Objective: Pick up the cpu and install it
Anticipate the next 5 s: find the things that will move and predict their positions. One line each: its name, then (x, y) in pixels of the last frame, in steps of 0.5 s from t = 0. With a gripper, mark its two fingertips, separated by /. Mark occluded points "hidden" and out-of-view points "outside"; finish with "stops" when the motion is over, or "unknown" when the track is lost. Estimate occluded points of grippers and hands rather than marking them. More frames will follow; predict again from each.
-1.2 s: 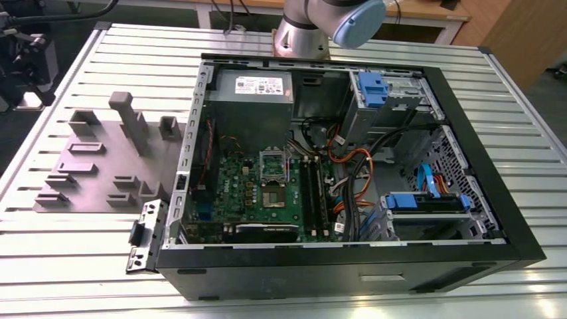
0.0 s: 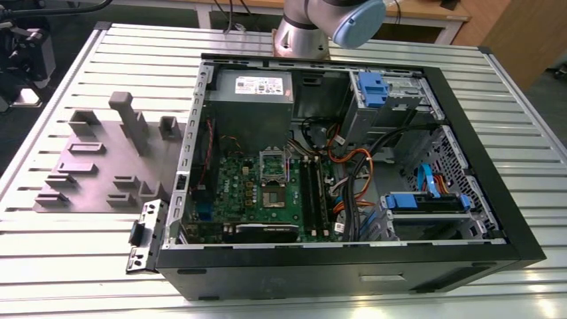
silver CPU chip: (27, 97) (27, 97) (26, 96) (26, 96) (25, 95) (25, 95) (24, 94) (23, 93) (22, 92) (20, 90) (19, 88)
gripper: (51, 105)/(23, 105) (51, 105)/(23, 105) (51, 105)/(23, 105) (50, 104)/(22, 104) (49, 104)/(22, 104) (49, 104)/(22, 104) (49, 104)/(22, 104) (48, 102)/(20, 102) (47, 100)/(19, 100) (45, 98)/(17, 98) (44, 97)/(15, 97)

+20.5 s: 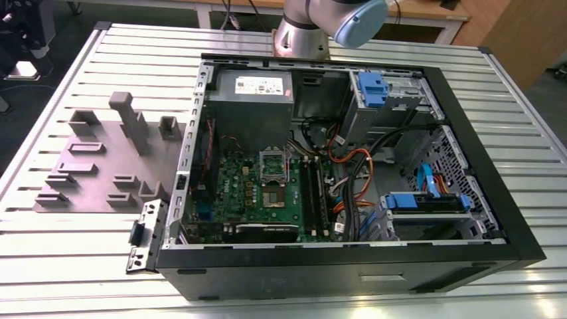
silver CPU chip: (25, 70) (25, 70) (27, 70) (29, 70) (30, 70) (31, 70) (32, 70) (33, 70) stops
gripper: (49, 79)/(18, 79) (49, 79)/(18, 79) (50, 79)/(19, 79) (53, 79)/(22, 79) (54, 79)/(23, 79) (55, 79)/(24, 79) (56, 79)/(25, 79) stops

